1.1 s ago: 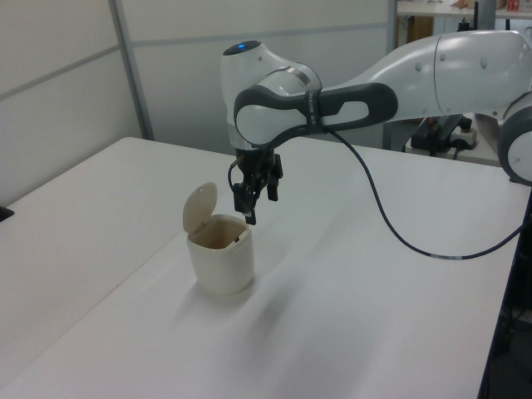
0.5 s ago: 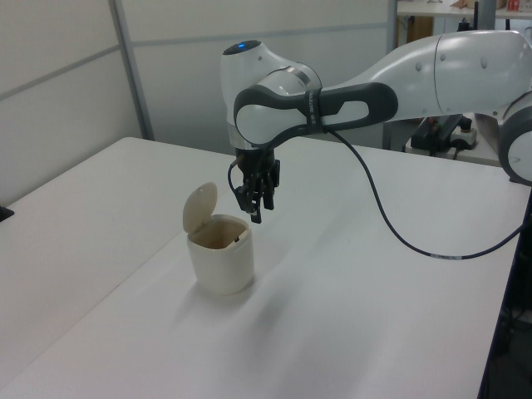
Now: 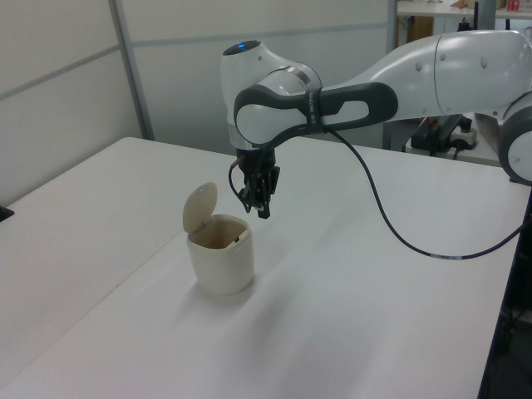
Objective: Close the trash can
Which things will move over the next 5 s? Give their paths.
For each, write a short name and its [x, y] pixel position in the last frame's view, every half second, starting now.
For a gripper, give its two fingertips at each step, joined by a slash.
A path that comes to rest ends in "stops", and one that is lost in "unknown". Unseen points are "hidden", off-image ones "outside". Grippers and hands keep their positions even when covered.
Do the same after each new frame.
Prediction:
cream trash can lid: [199, 207] [199, 207] [199, 207] [199, 207] [202, 209] [212, 218] [218, 229] stops
gripper: [265, 216]/[264, 217] [248, 206]/[248, 207] [204, 172]/[204, 173] [188, 182]/[188, 182] [196, 196]/[195, 196] [215, 215]/[215, 216] [230, 235]/[230, 235] [230, 233]/[230, 233] [232, 215]/[231, 216] [264, 204]/[257, 213] [278, 192]/[264, 215]

